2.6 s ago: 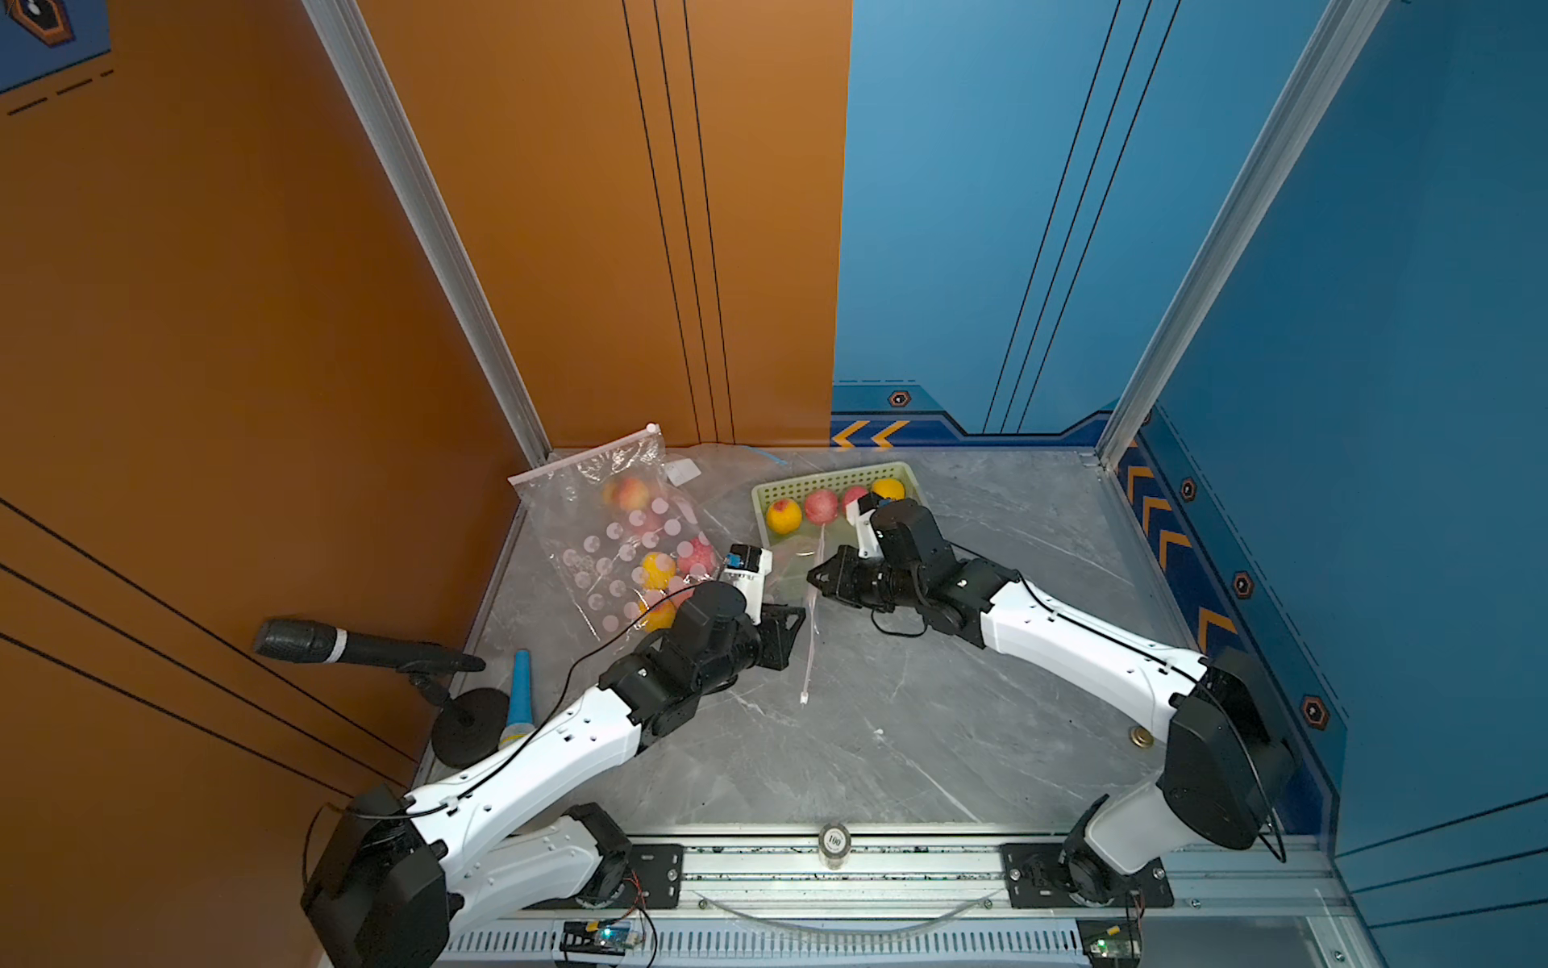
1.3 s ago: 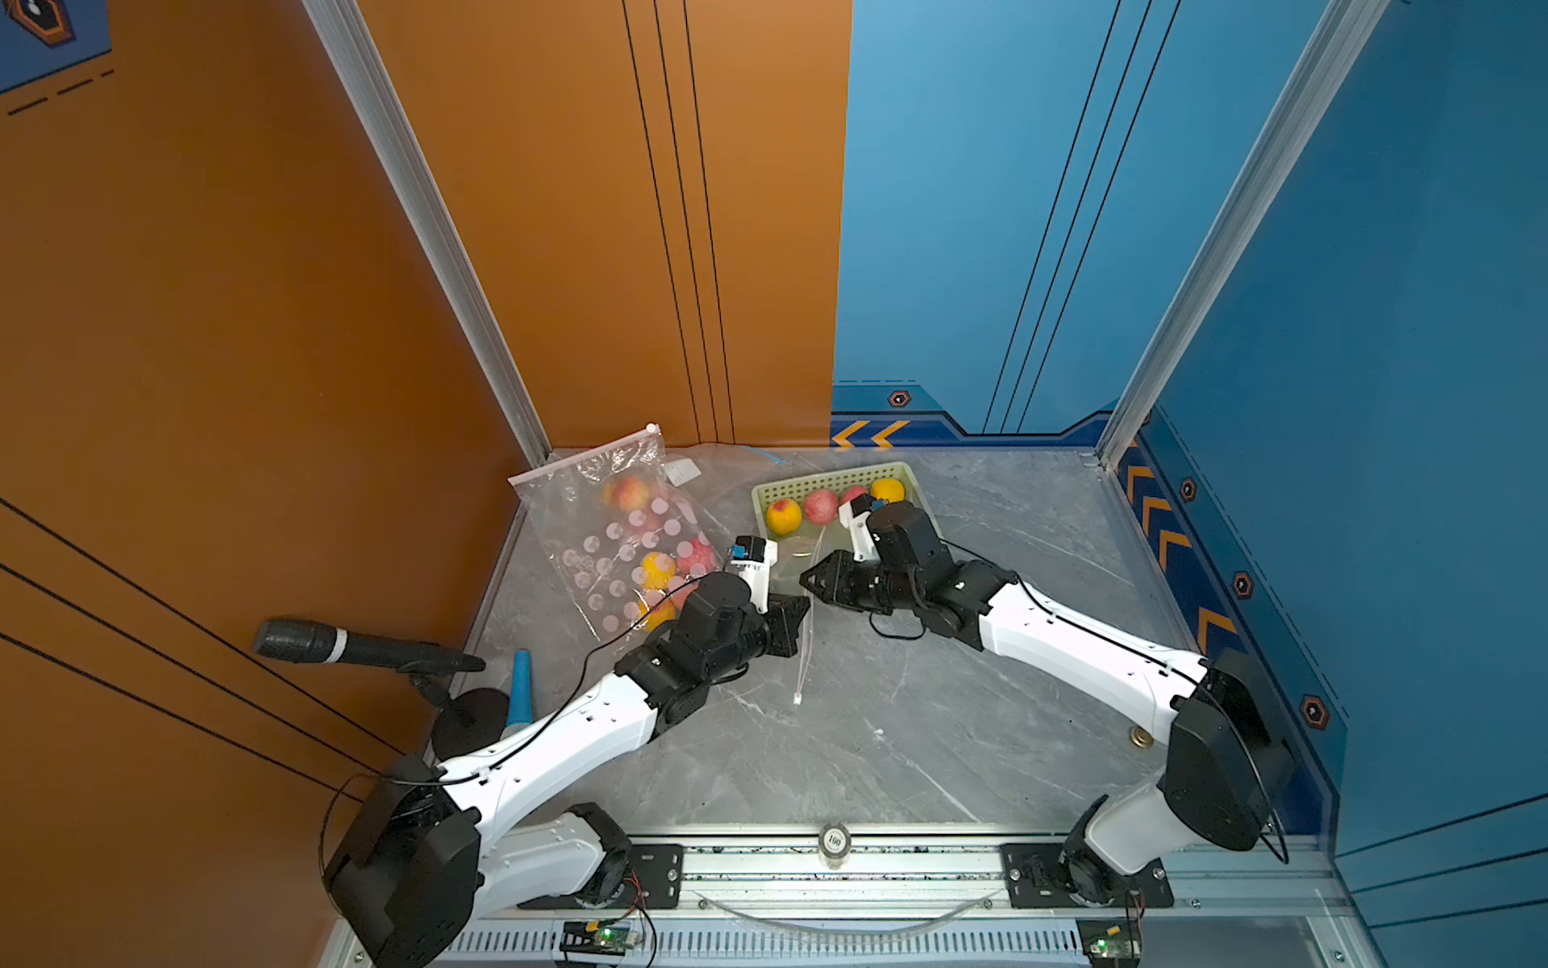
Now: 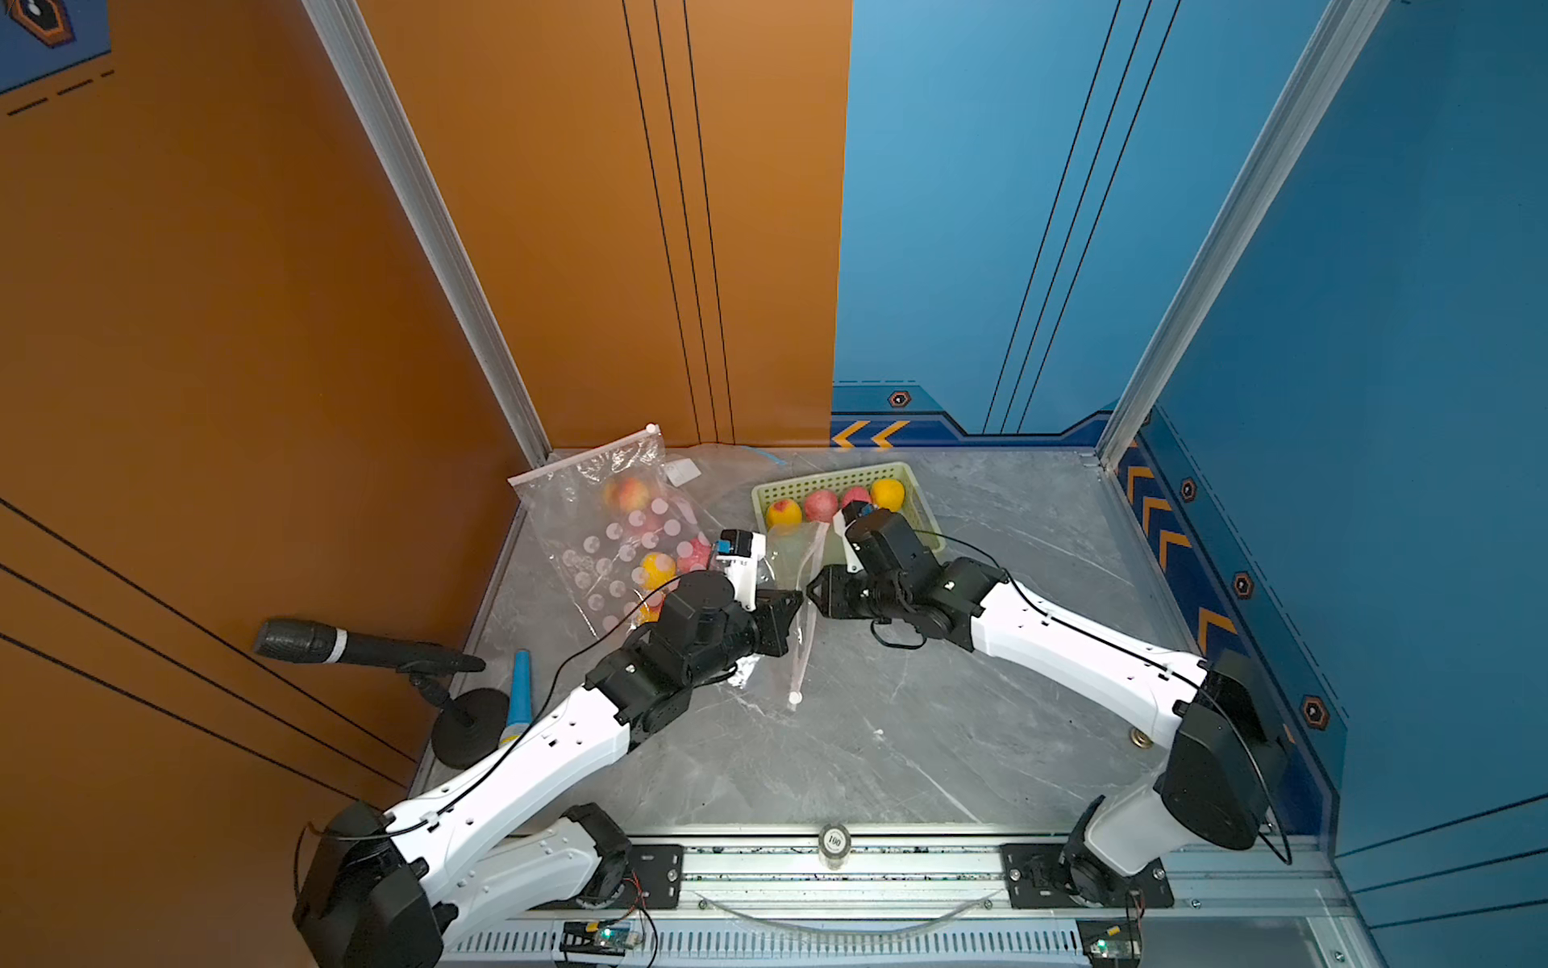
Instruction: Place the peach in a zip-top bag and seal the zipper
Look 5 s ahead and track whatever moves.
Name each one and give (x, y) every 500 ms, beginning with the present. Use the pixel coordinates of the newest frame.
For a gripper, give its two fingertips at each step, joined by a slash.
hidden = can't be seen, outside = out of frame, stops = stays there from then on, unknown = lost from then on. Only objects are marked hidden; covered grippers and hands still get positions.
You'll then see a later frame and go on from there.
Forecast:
clear zip-top bag: (752, 620) (753, 603) (754, 587) (759, 599) (766, 626) (773, 637) (768, 647) (762, 639) stops
green plastic basket: (844, 518) (844, 518) (844, 518) (845, 518) (847, 518) (847, 518) (846, 519) (844, 524) (842, 529) (855, 537) (876, 549)
yellow peach with red blush: (784, 515) (784, 515) (784, 515) (784, 515) (784, 515) (784, 515) (784, 515) (784, 515) (784, 515) (798, 518) (817, 523)
pink peach: (820, 506) (820, 506) (820, 506) (820, 506) (820, 506) (820, 506) (820, 506) (820, 506) (820, 506) (836, 515) (859, 520)
reddish-pink peach: (854, 501) (854, 501) (854, 501) (854, 501) (854, 501) (854, 501) (854, 501) (854, 501) (854, 501) (872, 513) (893, 525)
robot's left gripper: (801, 597)/(802, 597) (798, 583)/(799, 583) (785, 577)/(786, 577) (774, 575)/(775, 575) (827, 596)/(828, 596) (837, 589)/(839, 589) (783, 579)/(785, 578) (774, 574)/(775, 574) (775, 571)/(776, 571) (786, 577)/(787, 577) (788, 584)/(789, 584)
robot's right gripper: (808, 591)/(826, 592) (790, 586)/(819, 587) (787, 598)/(817, 597) (750, 590)/(778, 588) (810, 620)/(841, 623) (818, 601)/(853, 605) (828, 618)/(864, 620) (840, 539)/(874, 542) (862, 527)/(889, 530) (891, 576)/(919, 578) (894, 556)/(925, 558)

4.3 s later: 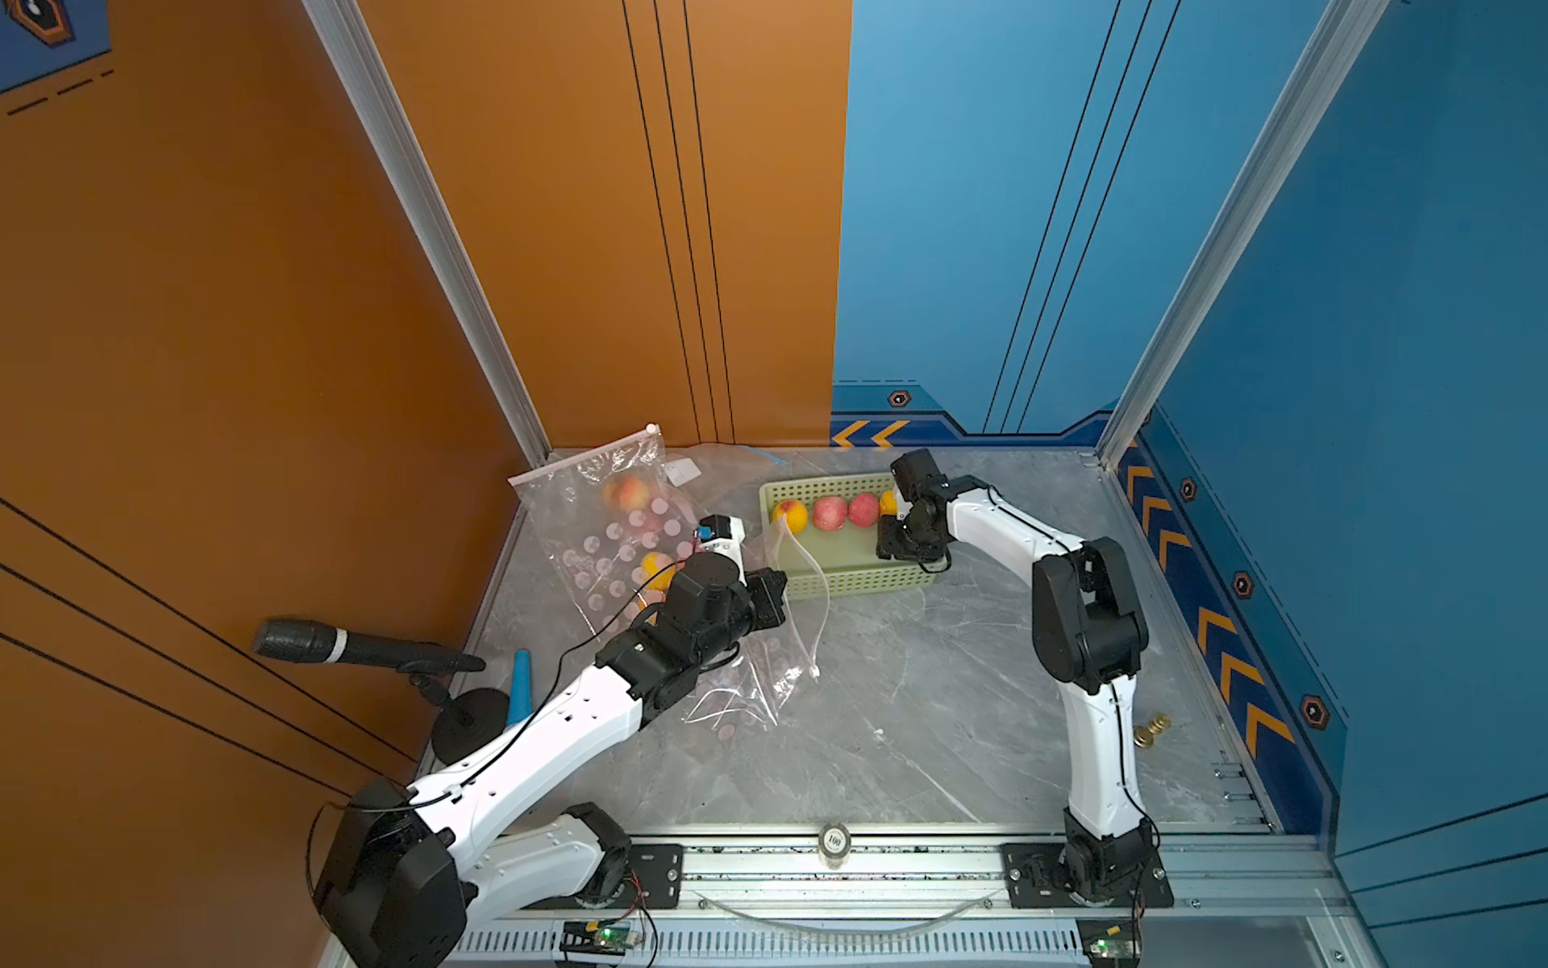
green plastic basket: (847, 532) (867, 544) stops
yellow peach with red blush: (791, 515) (810, 521) (817, 523) hidden hidden hidden (798, 561) (802, 580) (772, 624) (756, 648) (757, 651)
pink peach: (827, 513) (850, 518) hidden hidden hidden hidden hidden (866, 520) hidden hidden hidden
reddish-pink peach: (863, 508) (884, 520) hidden hidden hidden hidden (897, 525) (897, 525) hidden hidden hidden
yellow peach: (895, 503) hidden hidden hidden (931, 525) hidden (931, 525) (931, 527) (931, 528) hidden hidden
robot's right gripper: (878, 552)/(905, 555) (909, 572)/(939, 575) (836, 523)/(867, 523) (807, 525)/(839, 520) (806, 531)/(839, 525) (828, 531)/(850, 526) (804, 544)/(827, 536) (792, 596)/(815, 586) (789, 607)/(831, 583) (859, 523)/(900, 519) (848, 519)/(887, 514)

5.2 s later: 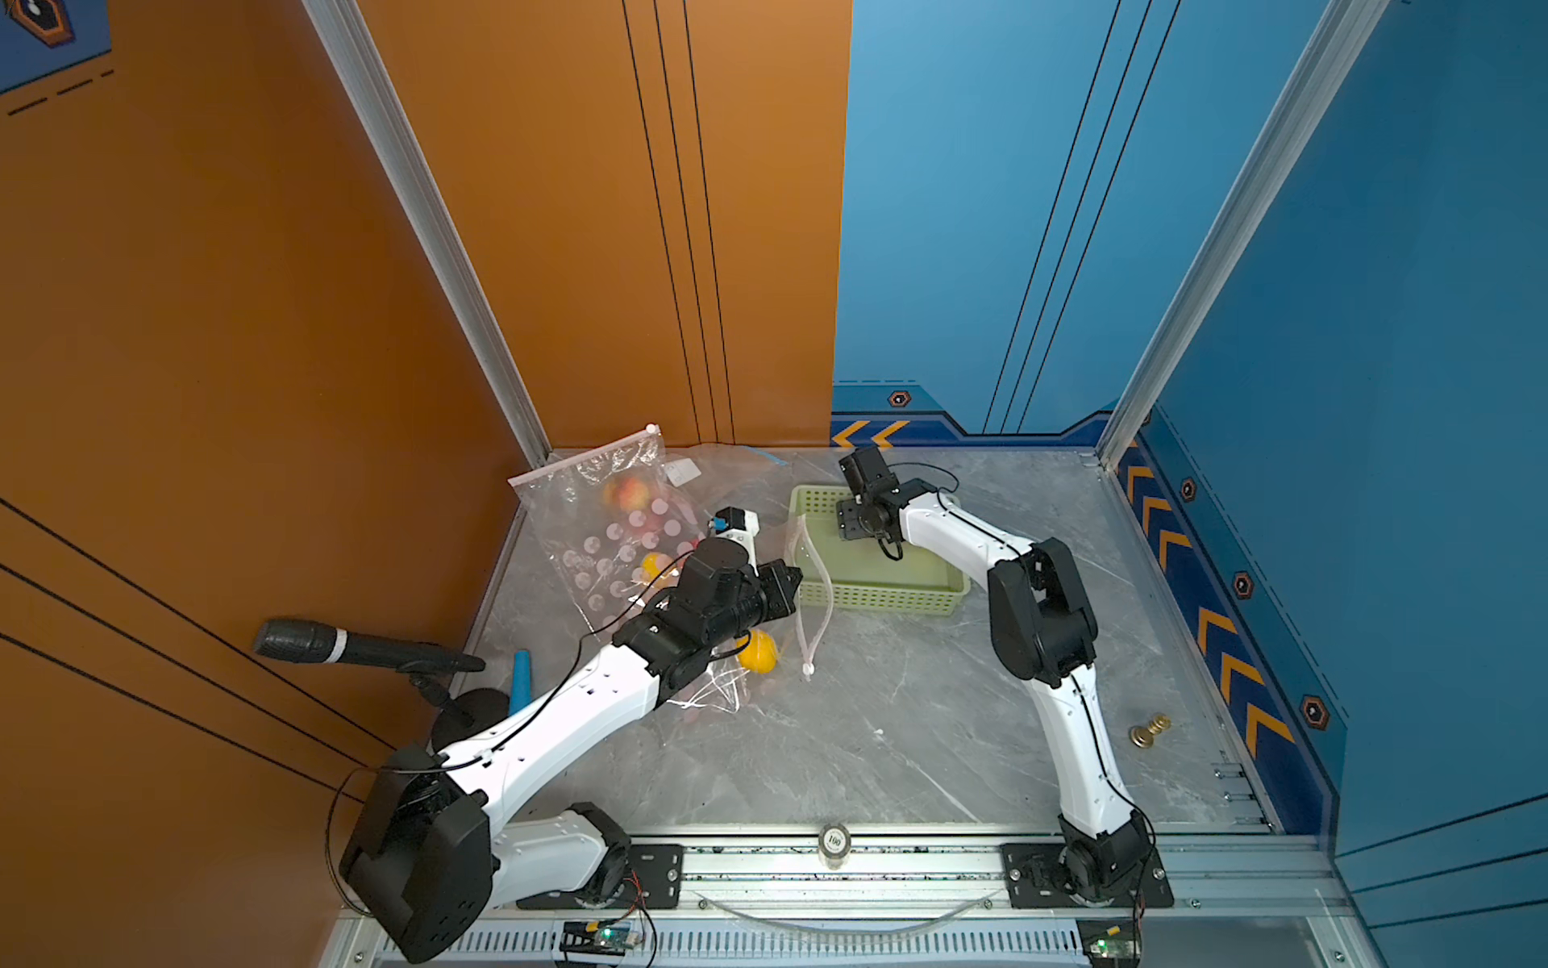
pink peach: hidden hidden (866, 520) (826, 555) (805, 600) (781, 620) stops
robot's right gripper: (848, 521)/(886, 516) (845, 519)/(872, 515) (854, 519)/(883, 516) (809, 554)/(836, 548) (792, 583)/(832, 571) (816, 558)/(856, 546) (899, 517)/(944, 518) (888, 511)/(927, 512) (888, 523)/(921, 524) (892, 530)/(919, 531) (855, 530)/(881, 526)

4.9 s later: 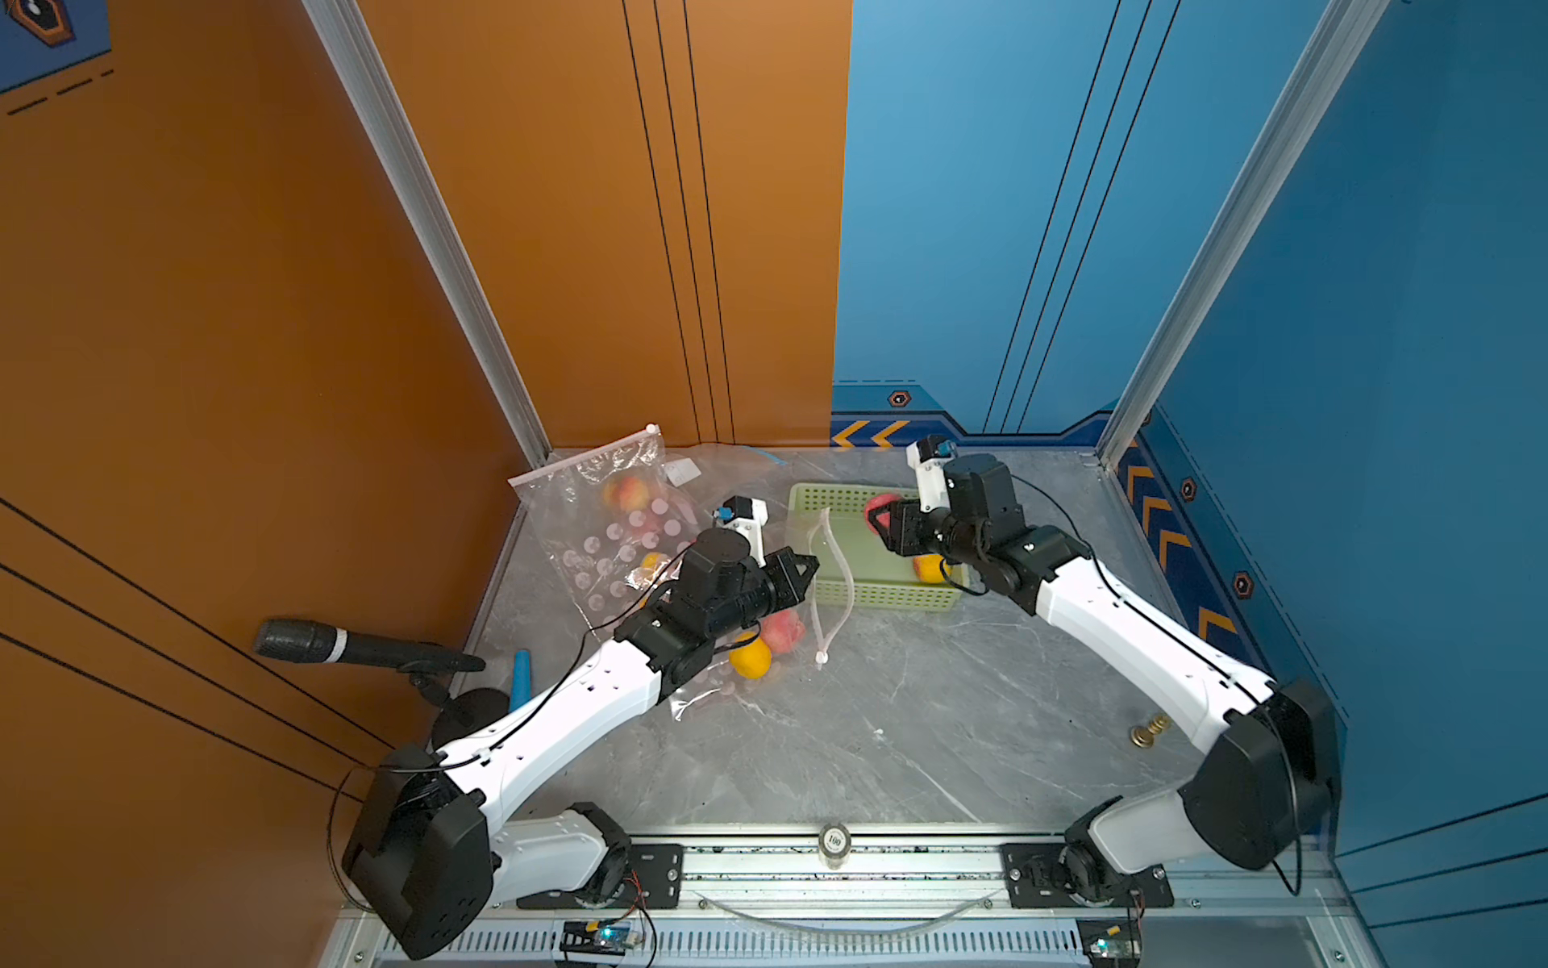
yellow peach with red blush: (750, 656) (767, 653) (750, 639) (726, 647) (713, 658) stops
pink peach: (779, 632) (796, 627) (784, 620) (759, 630) (751, 639) stops
reddish-pink peach: (883, 513) (839, 549) hidden (784, 617) (780, 623) stops
yellow peach: (931, 566) hidden hidden hidden (931, 566) (931, 566) (931, 566) hidden hidden hidden (880, 532)
robot's right gripper: (872, 516)/(899, 514) (827, 557)/(850, 551) (801, 584)/(834, 574) (809, 578)/(845, 565) (889, 523)/(925, 521) (909, 554)/(947, 554) (908, 555)/(948, 553) (905, 575)/(943, 571) (903, 569)/(934, 567) (906, 557)/(933, 557) (868, 550)/(895, 546)

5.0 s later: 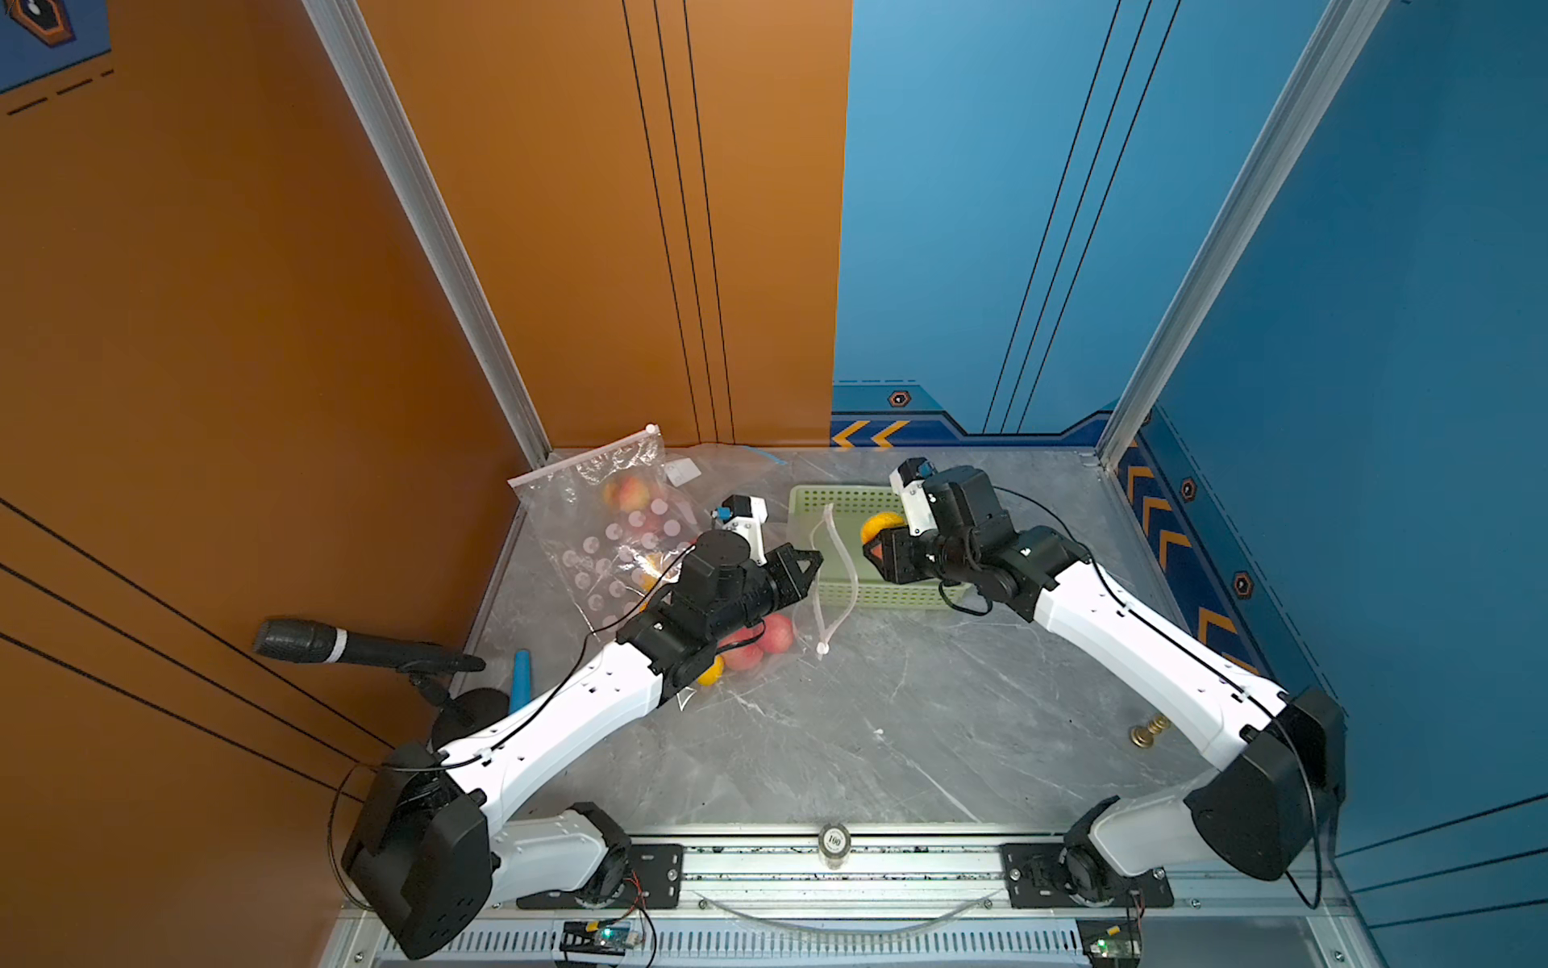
clear zip-top bag: (767, 610) (773, 610) (783, 610) (794, 614) (799, 620) (803, 625) (812, 626) (822, 621) (838, 612) (851, 606) (851, 610)
yellow peach with red blush: (704, 665) (714, 668) (736, 668) (754, 680) (753, 687) (754, 689) (768, 686) (779, 683) (791, 679) (801, 675) (805, 675)
pink peach: (745, 649) (753, 651) (773, 649) (790, 659) (789, 668) (789, 672) (802, 671) (812, 672) (823, 670) (833, 668) (837, 668)
reddish-pink peach: (774, 632) (784, 634) (804, 630) (819, 641) (820, 651) (821, 656) (832, 661) (841, 667) (856, 663) stops
yellow peach: (880, 532) (848, 549) hidden (827, 600) (773, 625) (738, 643) (763, 640) (781, 638) (792, 637) (801, 637) (805, 639)
robot's left gripper: (819, 557)/(820, 556) (826, 553)/(827, 553) (841, 550)/(841, 549) (840, 538)/(841, 537) (840, 549)/(841, 548) (845, 563)/(846, 563) (847, 556)/(848, 556) (784, 576)/(811, 588) (825, 673)/(855, 720) (848, 647)/(888, 693) (859, 654)/(870, 663)
robot's right gripper: (868, 550)/(895, 546) (830, 566)/(854, 559) (821, 575)/(859, 566) (825, 579)/(860, 569) (887, 535)/(913, 532) (871, 564)/(899, 558) (862, 579)/(863, 579) (876, 581)/(877, 581) (890, 577)/(891, 578) stops

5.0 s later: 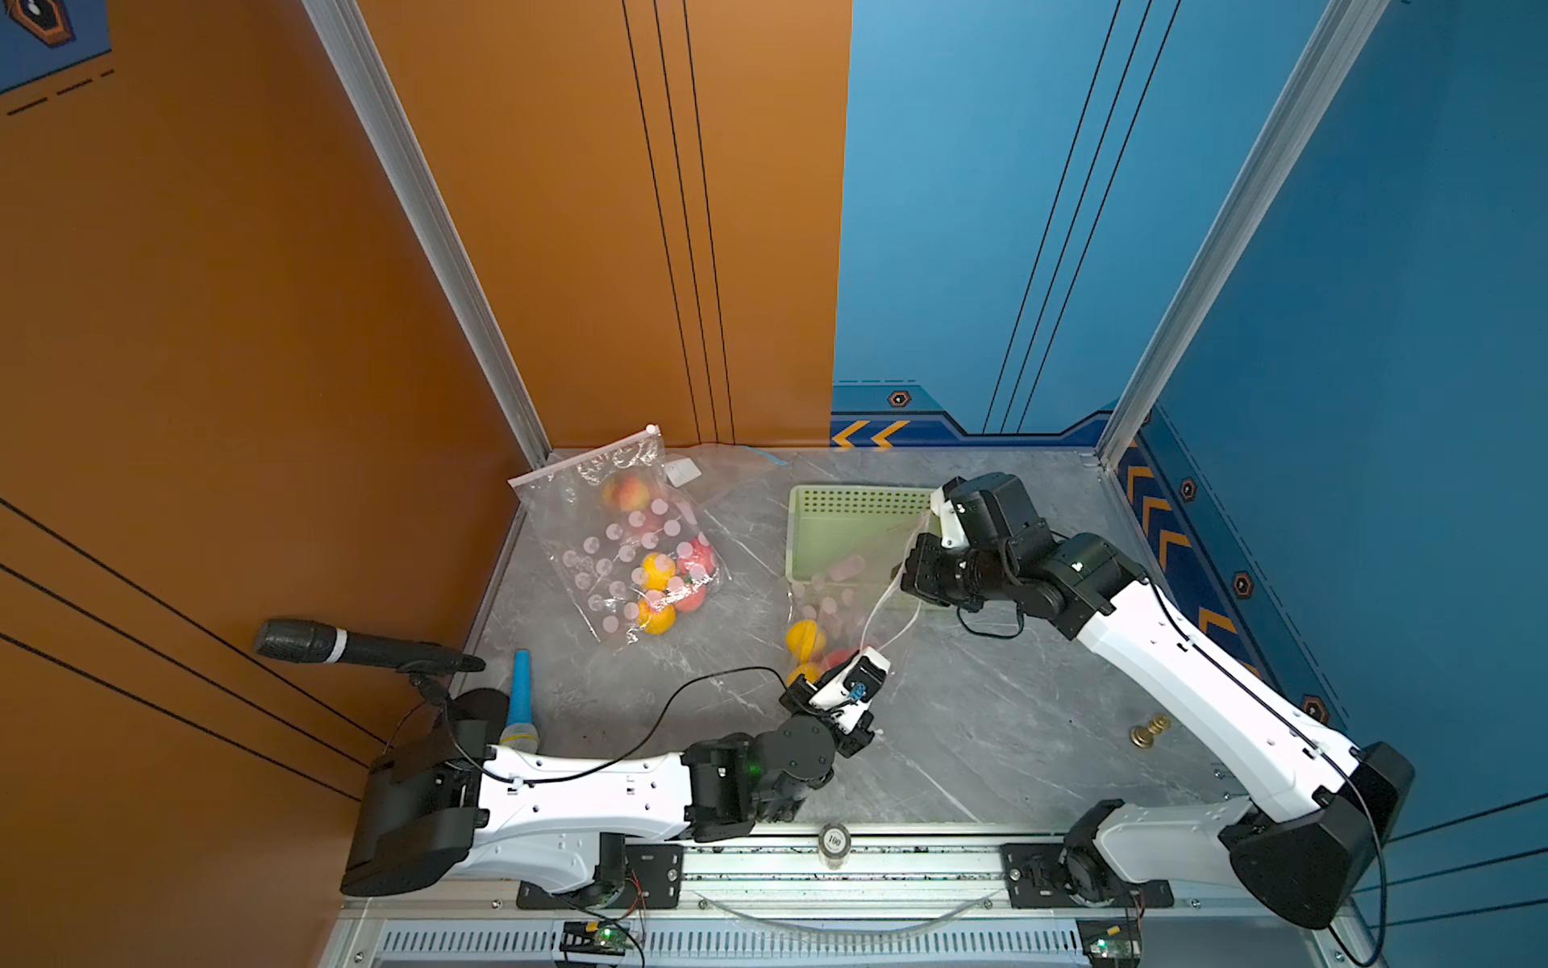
clear zip-top bag: (851, 610) (859, 641) (843, 639) (835, 642) (830, 646) (830, 641) (830, 641) (830, 641) (821, 650) stops
yellow peach with red blush: (805, 675) (805, 724) (789, 669) (783, 658) (779, 658) (781, 653) (781, 653) (781, 653) (773, 672) stops
pink peach: (837, 668) (842, 702) (826, 665) (820, 663) (817, 668) (820, 665) (820, 665) (820, 665) (815, 676) stops
yellow peach: (805, 639) (810, 695) (798, 656) (790, 643) (784, 636) (784, 627) (784, 627) (784, 627) (770, 646) stops
robot's left gripper: (859, 654)/(870, 663) (843, 618)/(847, 623) (818, 602)/(820, 608) (801, 608)/(802, 614) (793, 602)/(794, 608) (743, 588)/(759, 622) (761, 573)/(778, 609) (783, 595)/(784, 596) (777, 606)/(778, 607) stops
robot's right gripper: (894, 575)/(895, 575) (896, 565)/(925, 570) (910, 573)/(945, 549) (856, 638)/(879, 581) (844, 632)/(851, 610) (850, 617)/(850, 616) (849, 618)/(850, 616) (850, 618)/(851, 617) (853, 618)/(865, 582) (812, 599)/(820, 567) (784, 621)/(787, 595)

